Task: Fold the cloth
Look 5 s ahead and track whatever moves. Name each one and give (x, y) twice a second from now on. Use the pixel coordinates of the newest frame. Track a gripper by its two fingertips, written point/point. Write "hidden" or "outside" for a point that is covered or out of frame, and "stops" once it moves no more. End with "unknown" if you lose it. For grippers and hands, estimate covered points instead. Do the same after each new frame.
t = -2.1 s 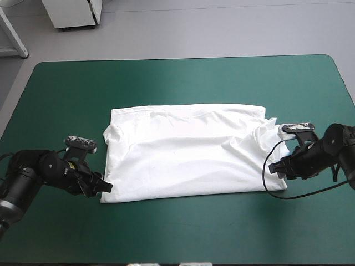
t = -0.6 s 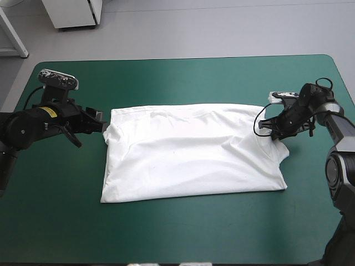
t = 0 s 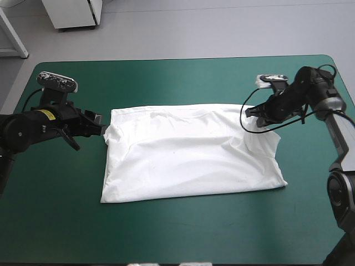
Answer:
left gripper: (106, 130)/(101, 118) (101, 136)/(96, 124) (96, 142)/(91, 130) (96, 157)/(89, 146) (110, 190)/(103, 178) (115, 200)/(111, 187) (112, 200)/(112, 188) (111, 198)/(111, 191) (110, 197)/(111, 194) (110, 196)/(110, 192) (109, 185)/(109, 182)
right gripper: (260, 125)/(258, 122) (254, 125)/(249, 120) (248, 124)/(240, 119) (257, 132)/(244, 126) (281, 166)/(266, 160) (283, 177)/(267, 171) (277, 176)/(262, 168) (273, 180)/(259, 171) (268, 185)/(256, 175) (265, 184)/(263, 182) (268, 175)/(266, 172)

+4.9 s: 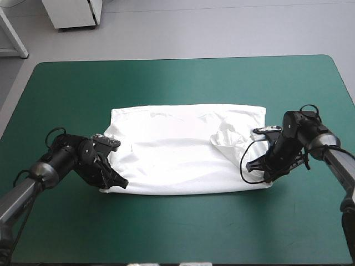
white cloth: (187, 150) (185, 141) (184, 129) (184, 129) (184, 129) (184, 129) (184, 129) (184, 129) (183, 129) stops
left gripper: (108, 189)/(108, 186) (114, 174)/(113, 171) (117, 143)/(116, 141) (125, 135)/(124, 132) (121, 119)/(119, 114) (148, 121)/(146, 119) (177, 127)/(176, 125) (189, 133)/(188, 130) stops
right gripper: (268, 182)/(266, 179) (270, 157)/(267, 153) (264, 134)/(261, 131) (251, 124)/(249, 120) (251, 111)/(241, 106) (301, 105)/(287, 96) (286, 119)/(277, 109) (268, 122)/(263, 110) (256, 123)/(254, 112) (248, 123)/(246, 116) (240, 124)/(239, 119)

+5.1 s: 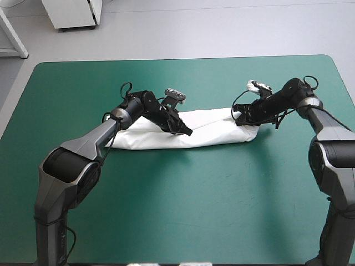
white cloth: (181, 129) (182, 124) (179, 122) (163, 121) (150, 125) (148, 128) (147, 130) (147, 130) (147, 130) (146, 130) (153, 129)
left gripper: (189, 134)/(188, 131) (189, 134)/(188, 131) (163, 122)/(162, 120) (105, 88)/(104, 85) (94, 88)/(93, 85) (91, 92)/(90, 89) (88, 98)/(85, 92) (85, 108)/(78, 95) (83, 115)/(73, 97) stops
right gripper: (239, 124)/(237, 120) (239, 108)/(237, 104) (232, 105)/(230, 101) (192, 102)/(191, 99) (154, 110)/(152, 106) (161, 106)/(159, 100) (169, 107)/(167, 100) (177, 117)/(179, 106) (183, 125)/(186, 113) (180, 129)/(181, 122) (187, 129)/(187, 126)

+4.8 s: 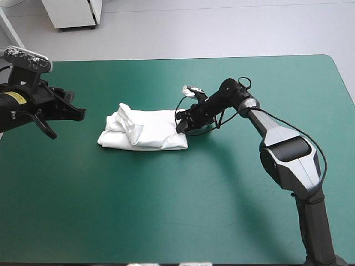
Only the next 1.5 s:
white cloth: (145, 130) (165, 128) (231, 113) (272, 122)
left gripper: (84, 115)/(74, 97) (85, 115)/(74, 97) (94, 119)/(86, 99) (97, 120)/(89, 100)
right gripper: (178, 131)/(178, 127) (200, 128)/(199, 124) (265, 112)/(264, 108) (311, 131)/(310, 127)

